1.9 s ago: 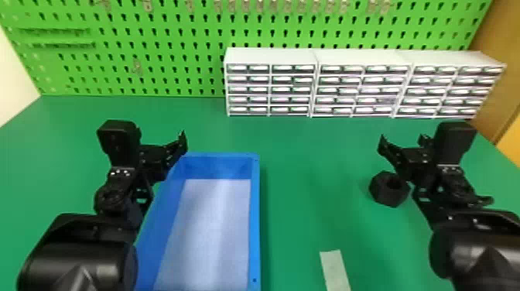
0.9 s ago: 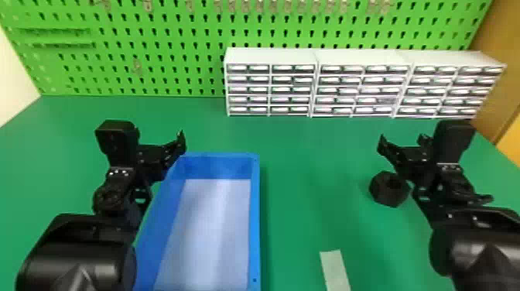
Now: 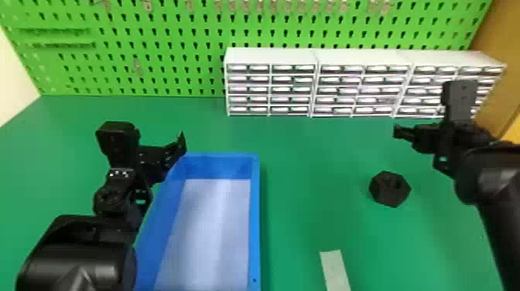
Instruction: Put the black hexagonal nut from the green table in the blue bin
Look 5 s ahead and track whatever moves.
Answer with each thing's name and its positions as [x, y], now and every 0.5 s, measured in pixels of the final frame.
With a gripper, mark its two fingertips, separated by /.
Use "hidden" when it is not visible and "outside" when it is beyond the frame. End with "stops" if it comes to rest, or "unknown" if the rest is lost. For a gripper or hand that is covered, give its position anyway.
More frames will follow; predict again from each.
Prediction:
black hexagonal nut: [390, 189] [390, 189] [390, 189] [390, 189] [390, 189] [389, 190] [390, 189] [386, 173] [377, 149] [367, 125] [329, 121]
robot's right gripper: [397, 127]/[431, 126] [399, 142]/[432, 141] [393, 164]/[423, 161] [394, 176]/[423, 174] [390, 182]/[418, 179] [387, 186]/[414, 183] [396, 187]/[404, 186] [399, 185]/[406, 184] [401, 155]/[408, 154] [380, 123]/[387, 121] [343, 99]/[350, 96]

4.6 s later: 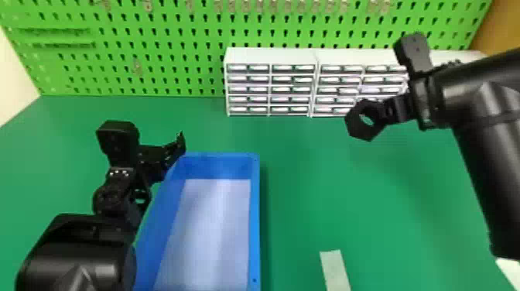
black hexagonal nut: [366, 120] [320, 121] [274, 122] [240, 143] [219, 175] [212, 201] [208, 213] [206, 215] [210, 222] stops
robot's right gripper: [374, 116]/[381, 114] [333, 98]/[340, 95] [277, 108]/[283, 104] [243, 133]/[248, 128] [219, 169]/[224, 164] [211, 198]/[216, 192] [213, 208]/[217, 202] [208, 215]/[223, 193] [208, 215]/[227, 189] [209, 196]/[230, 172] [232, 148]/[255, 130]

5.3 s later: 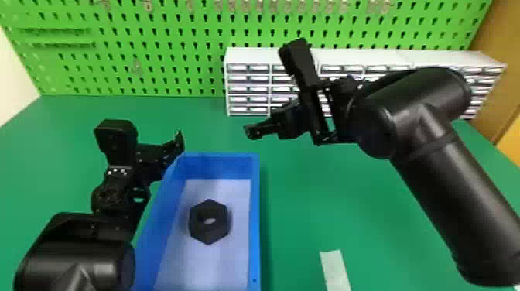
robot's right gripper: [246, 130]/[271, 116] [272, 109]/[298, 99] [303, 100]/[331, 93] [333, 95]/[363, 91] [343, 109]/[375, 109] [346, 121]/[379, 122] [347, 125]/[380, 125] [345, 129]/[378, 129] stops

